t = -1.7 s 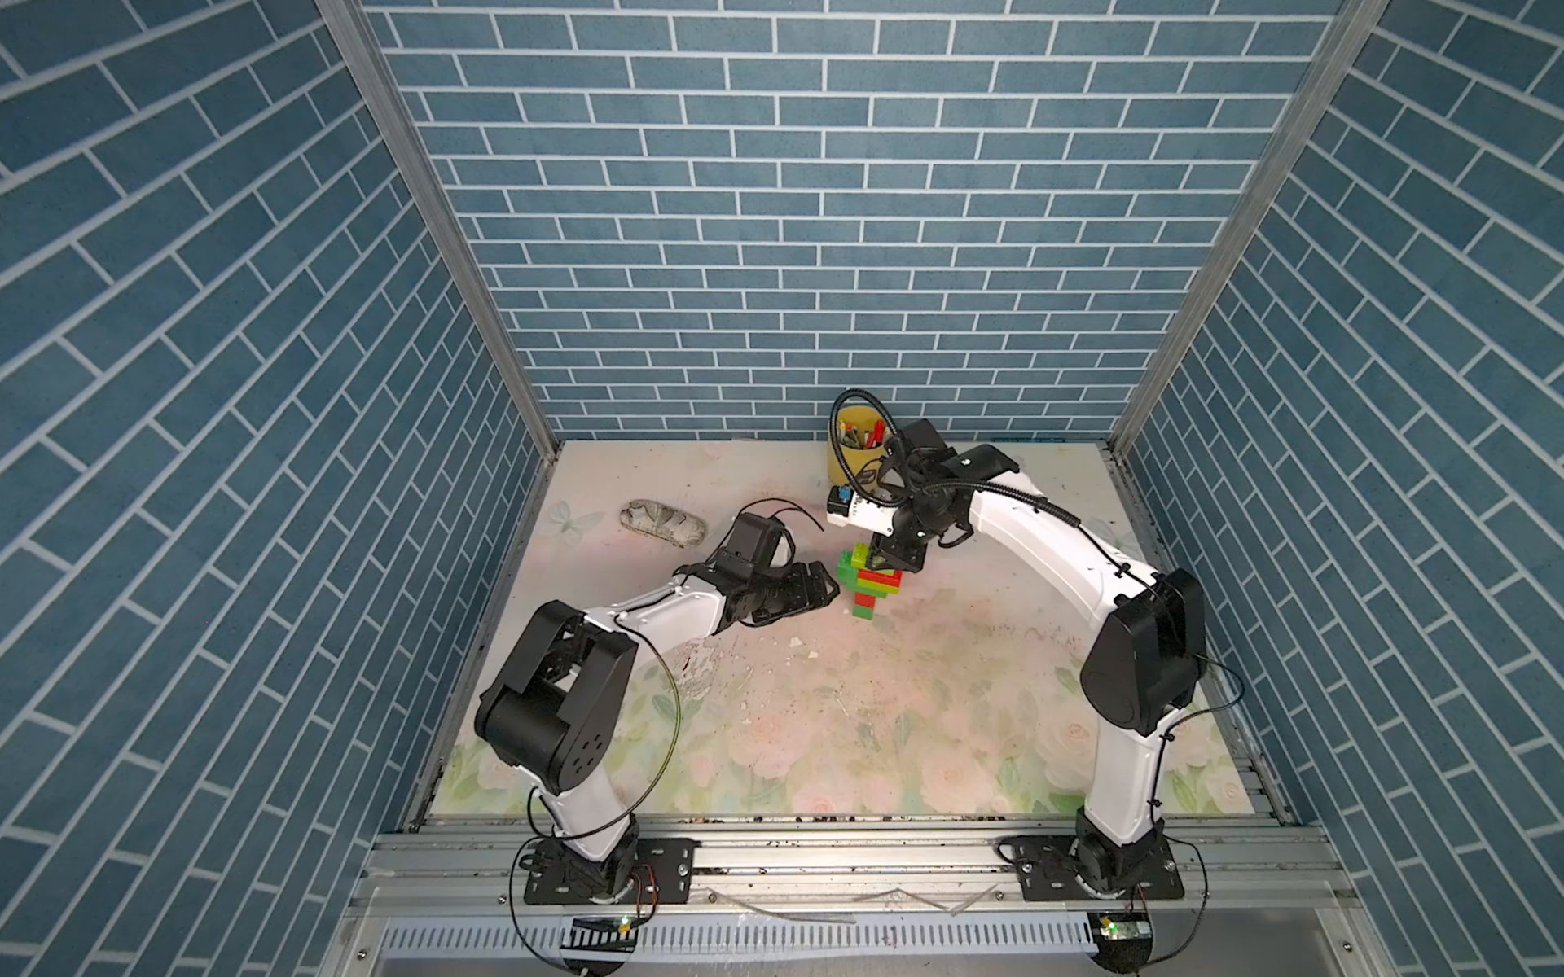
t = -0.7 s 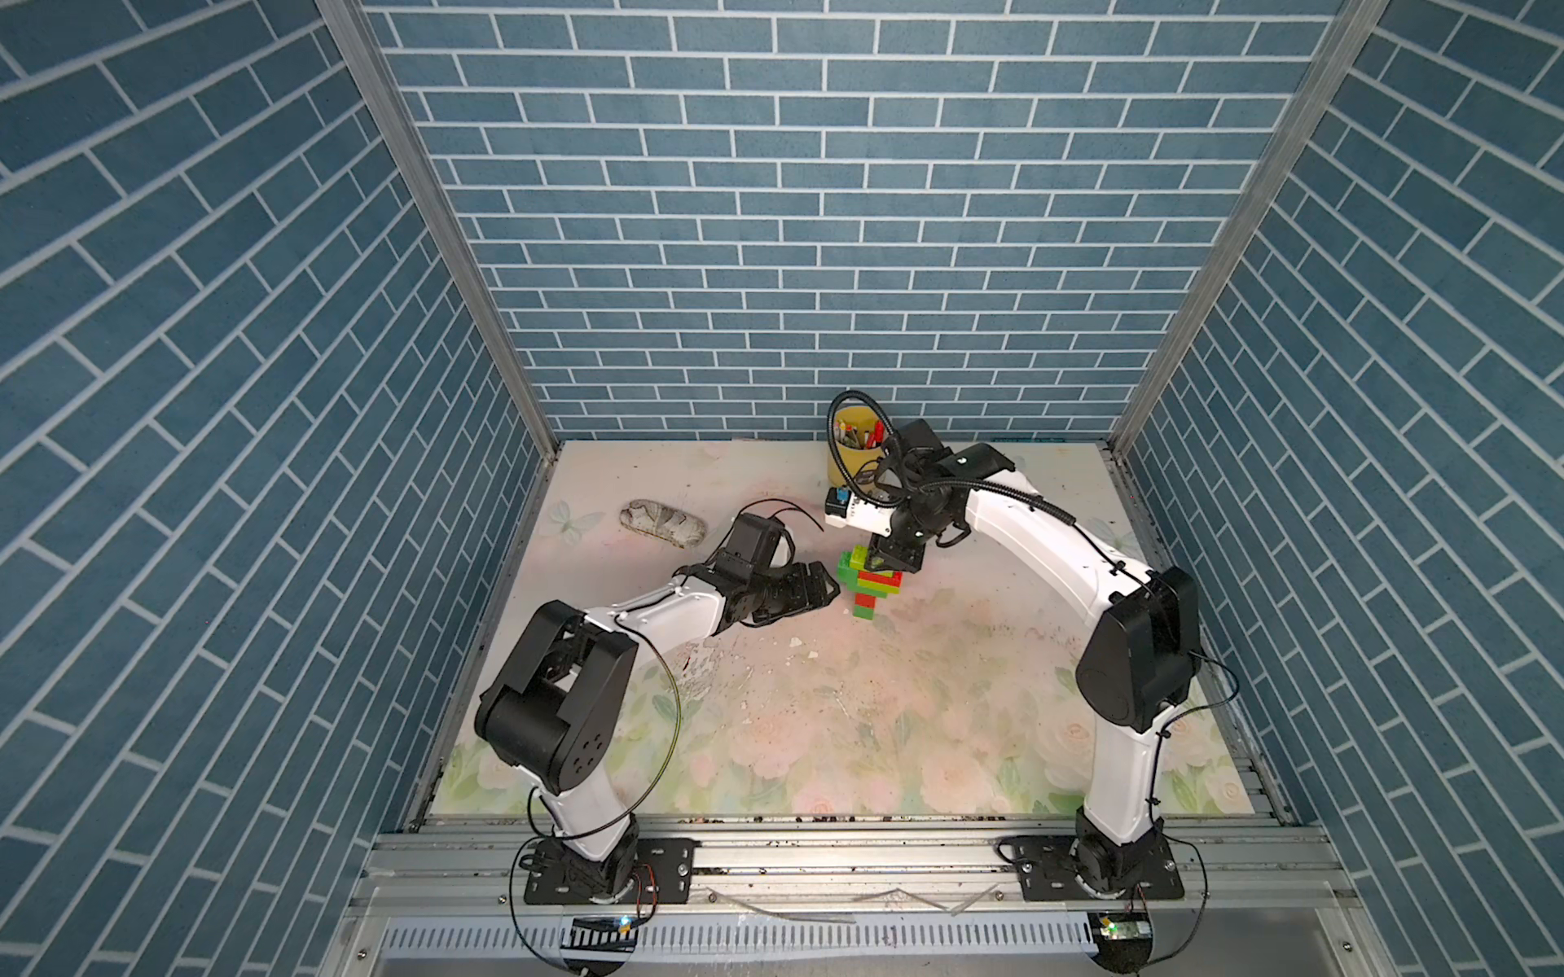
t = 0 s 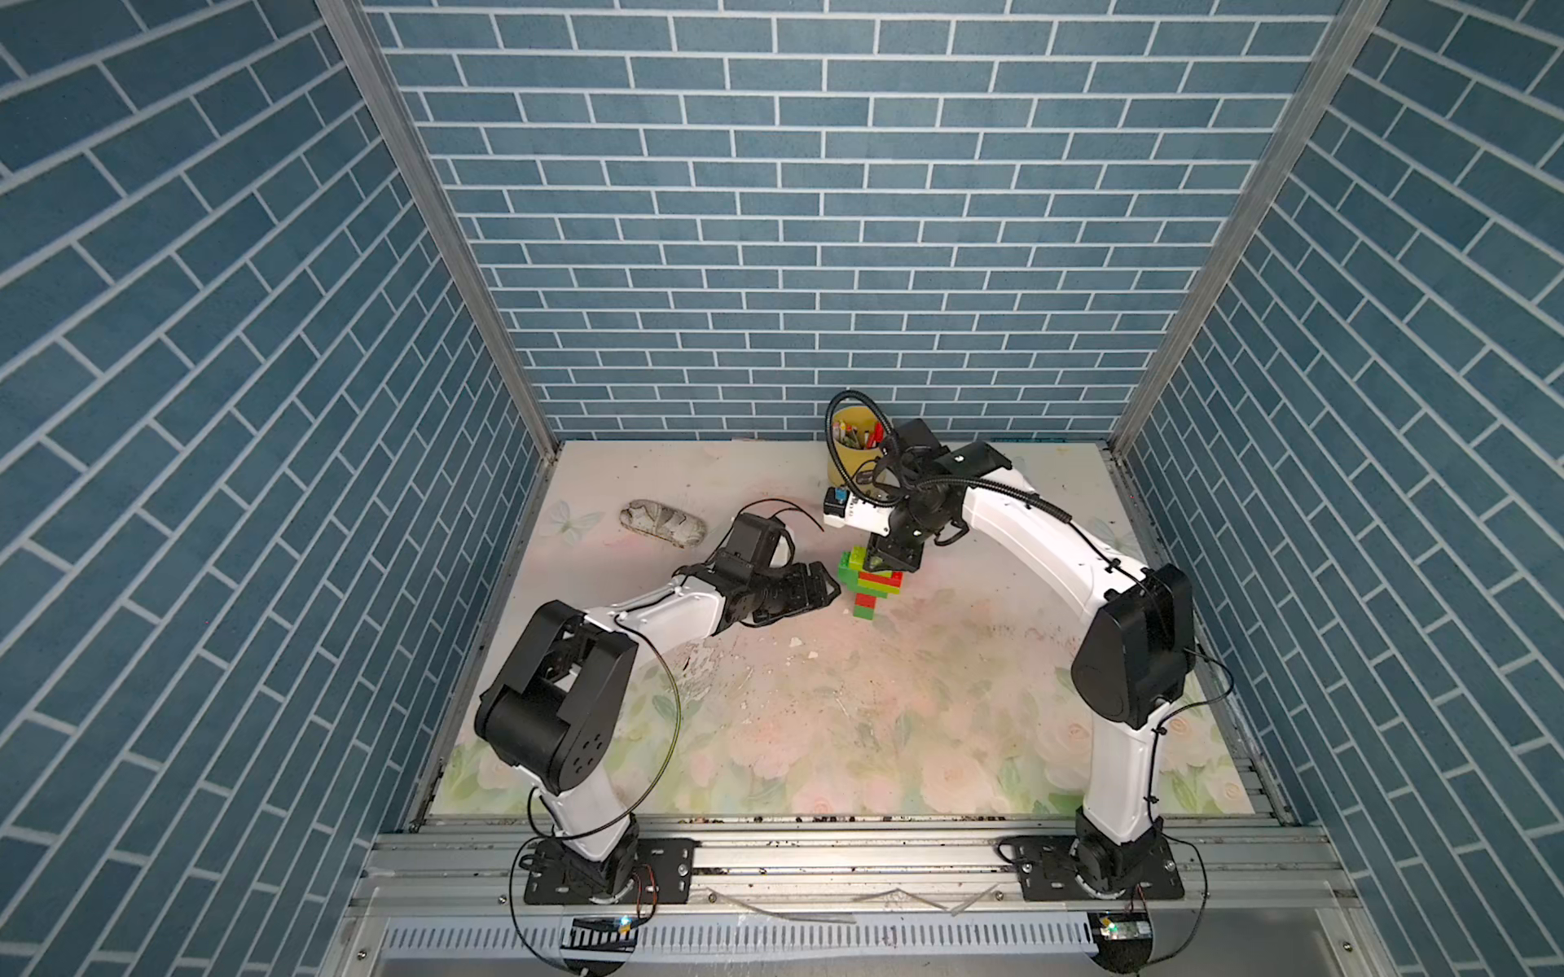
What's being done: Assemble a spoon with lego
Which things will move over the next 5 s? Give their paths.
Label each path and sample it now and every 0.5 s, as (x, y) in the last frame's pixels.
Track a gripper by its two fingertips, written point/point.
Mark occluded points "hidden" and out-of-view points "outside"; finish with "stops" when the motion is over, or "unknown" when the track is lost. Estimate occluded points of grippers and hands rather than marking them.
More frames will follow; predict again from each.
robot's left gripper: (798, 603)/(838, 590) (798, 603)/(839, 589) (798, 602)/(838, 588) (797, 601)/(838, 588) (796, 599)/(837, 586) (783, 600)/(826, 588) (725, 600)/(775, 591) (690, 593)/(738, 592) (711, 594)/(729, 594) (750, 624)/(781, 627) (640, 608)/(678, 593)
robot's right gripper: (868, 568)/(872, 552) (869, 571)/(873, 556) (872, 571)/(875, 555) (872, 574)/(876, 559) (879, 598)/(884, 576) (876, 608)/(888, 571) (874, 602)/(886, 561) (872, 576)/(886, 531) (878, 567)/(893, 521) (882, 571)/(898, 525) (817, 577)/(829, 529)

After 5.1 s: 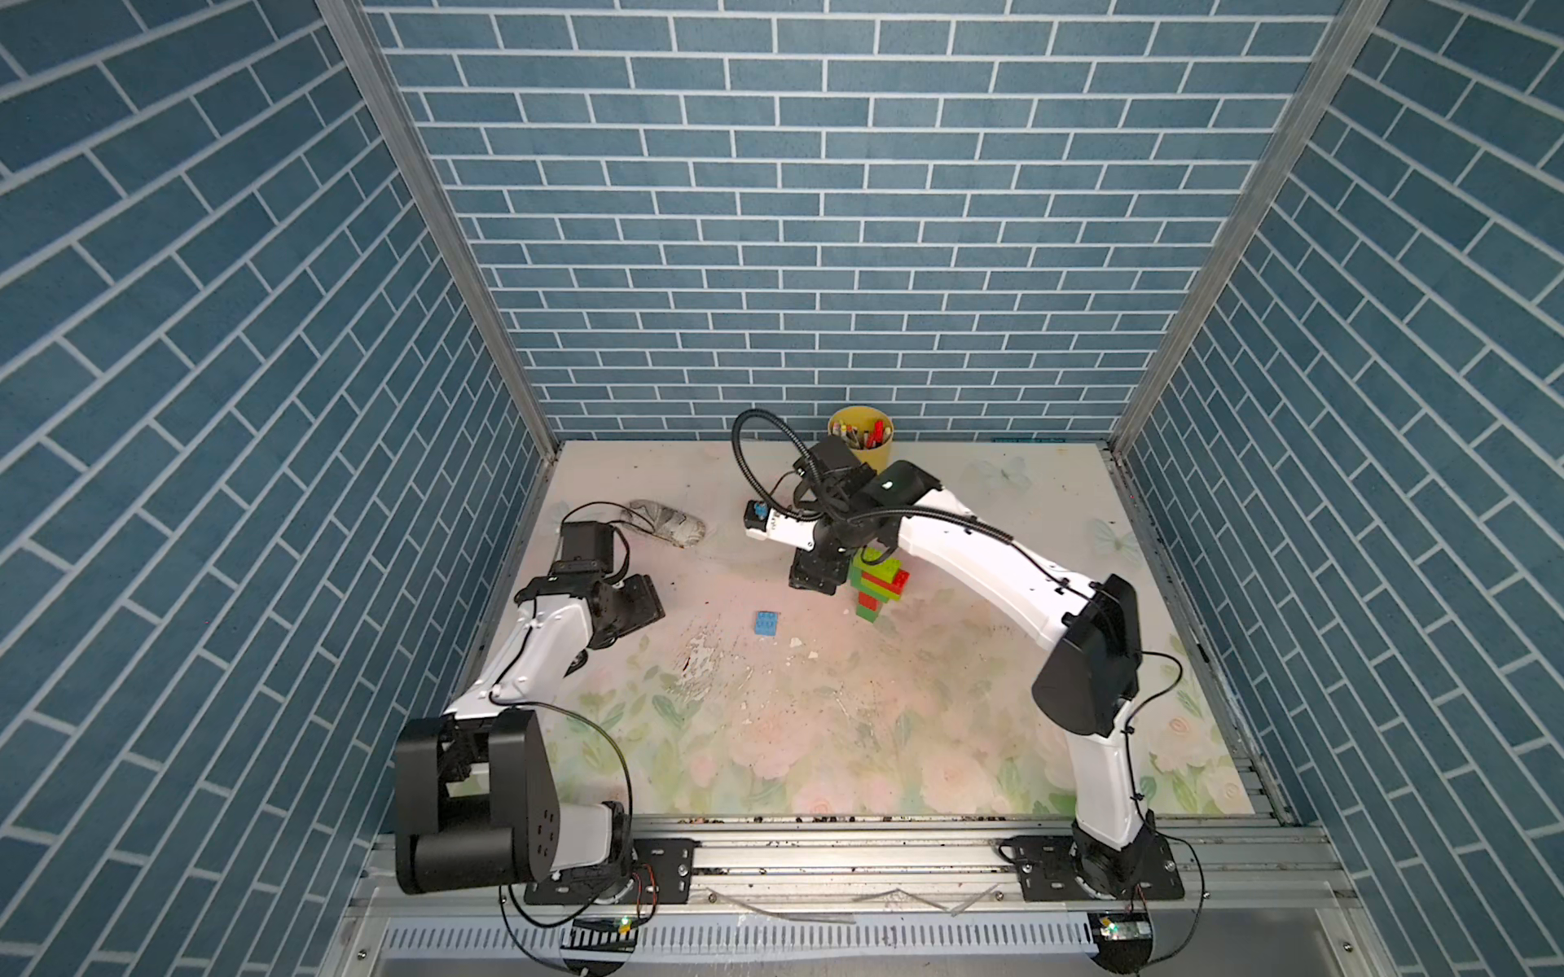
small blue lego brick: (765, 623) (765, 623) (765, 623) (765, 623) (770, 613) (794, 561) (838, 536) (880, 546) stops
robot's left gripper: (621, 624)/(659, 606) (626, 630)/(662, 610) (627, 627)/(662, 607) (628, 627)/(663, 607) (628, 627)/(663, 607) (633, 623)/(669, 605) (702, 609)/(737, 596) (751, 612)/(785, 602) (764, 611)/(798, 601) stops
robot's right gripper: (794, 583)/(805, 539) (768, 633)/(775, 597) (757, 635)/(762, 604) (760, 633)/(764, 612) (759, 626)/(762, 610) (764, 610)/(768, 595) (863, 507)/(874, 492) (876, 548)/(886, 534) stops

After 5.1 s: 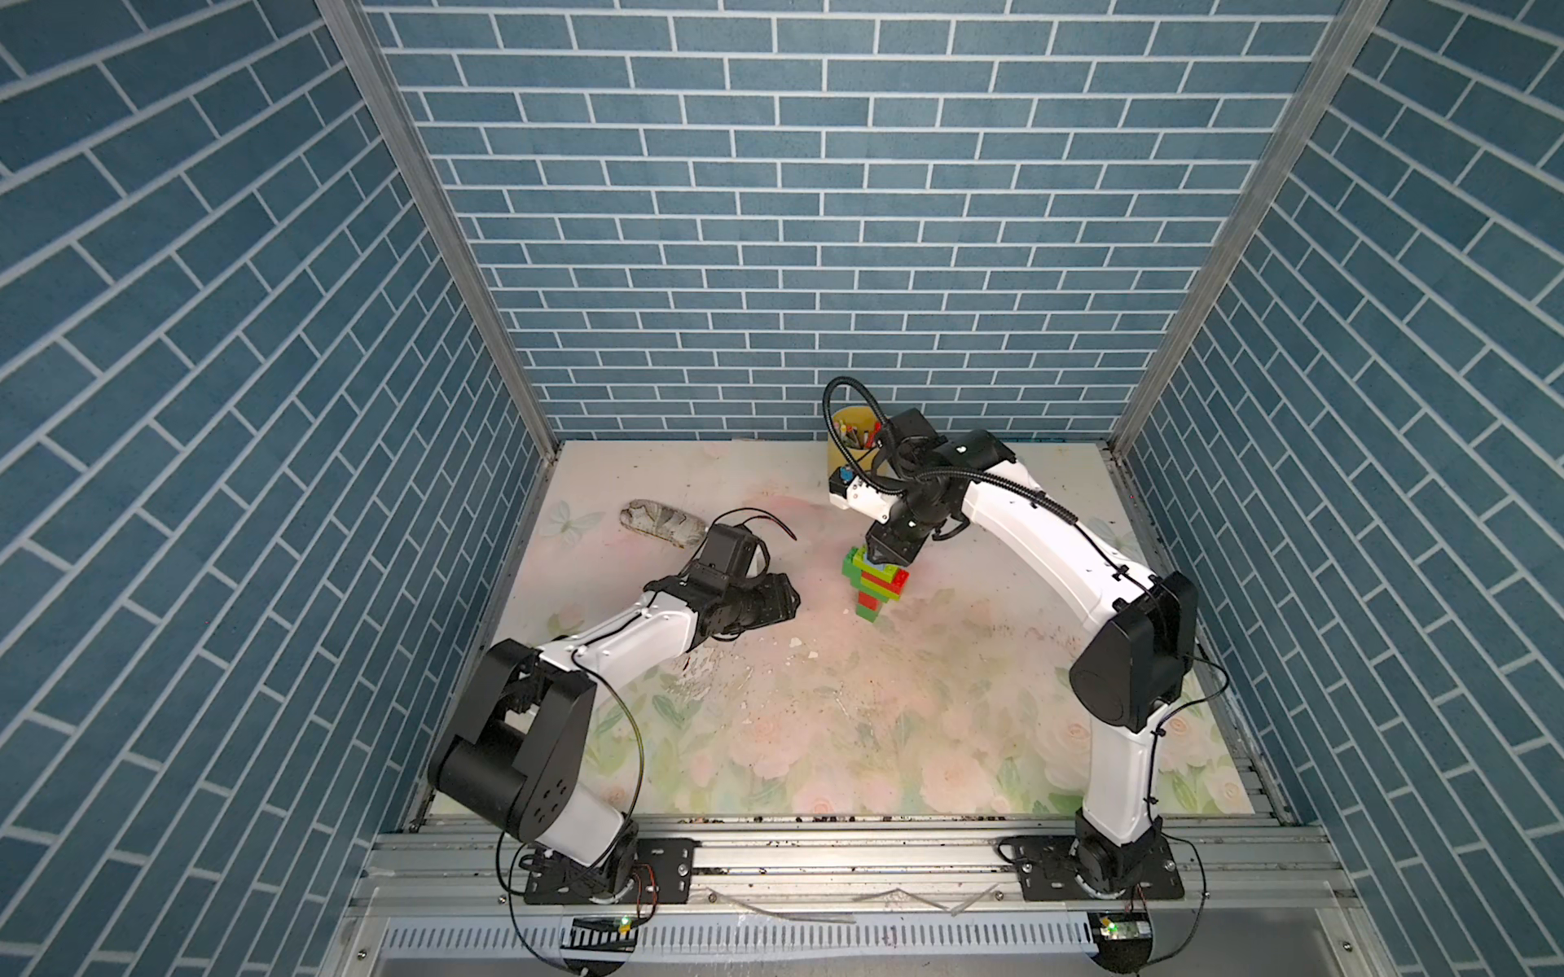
green, red and yellow lego assembly: (875, 581) (875, 581) (875, 581) (875, 582) (875, 583) (875, 584) (877, 557) (848, 528) (839, 542) (833, 550) (833, 554)
small blue lego brick: (877, 552) (880, 554) (880, 557) (880, 560) (878, 562) (877, 564) (911, 540) (892, 525) (883, 542) (877, 551) (877, 557)
robot's left gripper: (765, 610)/(799, 600) (764, 611)/(798, 601) (762, 611)/(797, 601) (762, 611)/(797, 601) (760, 613)/(795, 603) (758, 612)/(793, 603) (745, 589)/(782, 581) (746, 555)/(784, 547) stops
robot's right gripper: (874, 559)/(883, 545) (875, 562)/(884, 549) (875, 559)/(884, 546) (873, 569)/(887, 551) (868, 572)/(881, 554) (870, 570)/(879, 557) (891, 544)/(902, 544) (871, 521)/(874, 527) (865, 533)/(866, 539) (859, 543)/(860, 549) (860, 529)/(862, 547)

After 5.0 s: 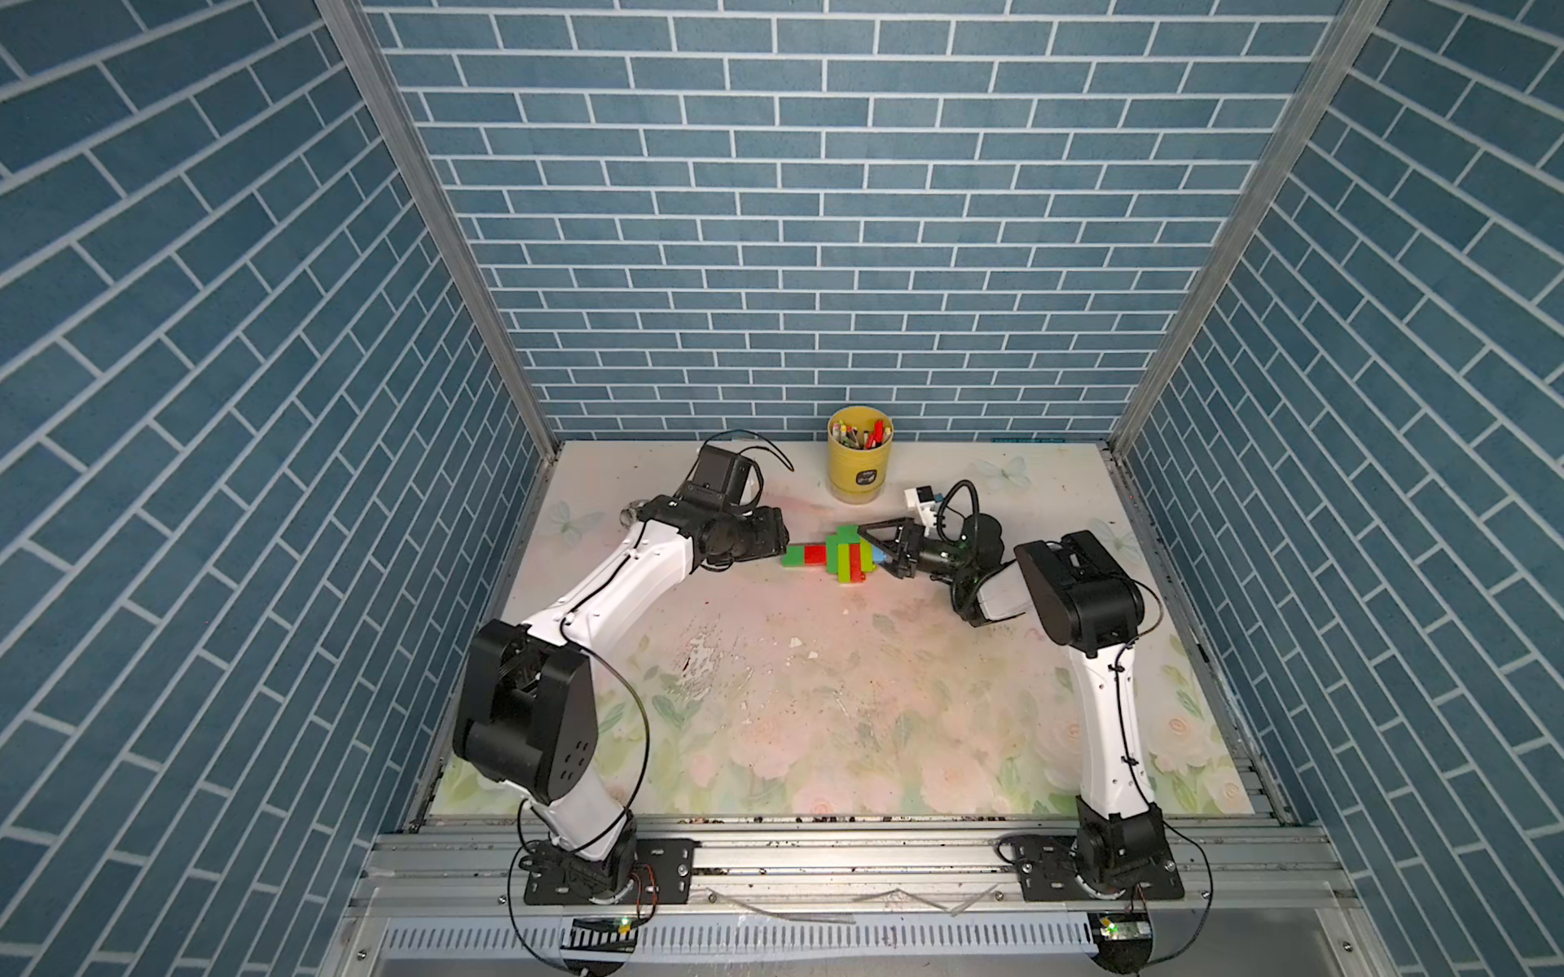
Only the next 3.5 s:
green, red and yellow lego assembly: (833, 554) (863, 564) (868, 572) (878, 580) (887, 588) stops
small blue lego brick: (877, 557) (904, 569) (909, 579) (911, 567) stops
robot's left gripper: (750, 544)/(787, 537) (788, 523)/(820, 510) (813, 525)/(840, 508) (827, 563)/(855, 545) (851, 601)/(893, 590) (637, 530)/(701, 524) (601, 556)/(664, 554) (599, 584)/(660, 579)
robot's right gripper: (860, 529)/(862, 547) (872, 554)/(904, 565) (909, 562)/(949, 571) (952, 546)/(1000, 549) (983, 567)/(1038, 569) (1044, 591)/(1105, 603) (1050, 579)/(1110, 592) (1049, 577)/(1108, 589)

